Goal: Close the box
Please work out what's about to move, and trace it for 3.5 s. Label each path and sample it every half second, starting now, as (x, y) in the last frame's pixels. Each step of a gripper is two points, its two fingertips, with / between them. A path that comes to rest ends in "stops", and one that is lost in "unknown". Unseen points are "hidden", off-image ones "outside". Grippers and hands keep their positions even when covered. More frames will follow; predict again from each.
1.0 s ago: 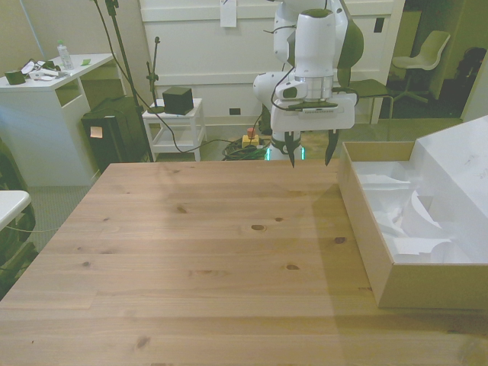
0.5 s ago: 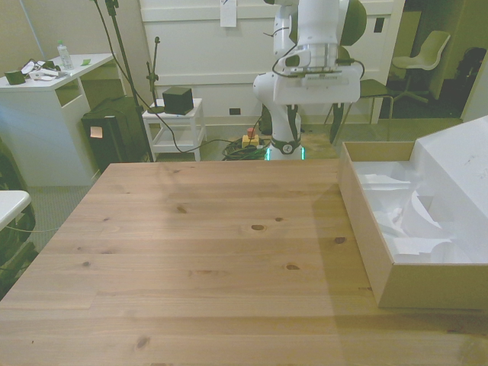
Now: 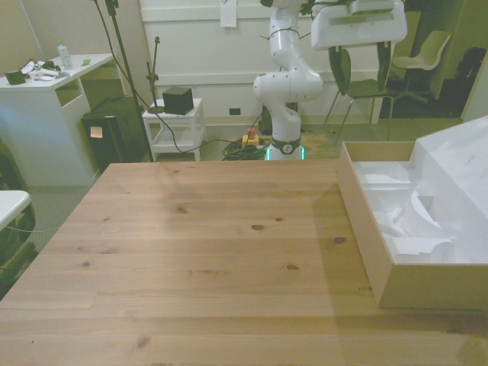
cardboard box with hinged lid: (429, 217) (429, 217) (429, 217) (429, 217) (429, 217) (429, 217) (429, 217) (429, 204)
robot gripper: (343, 95)/(381, 90) (413, 74)/(441, 73) (465, 73)/(480, 76) outside outside outside outside (441, 95)/(474, 103)

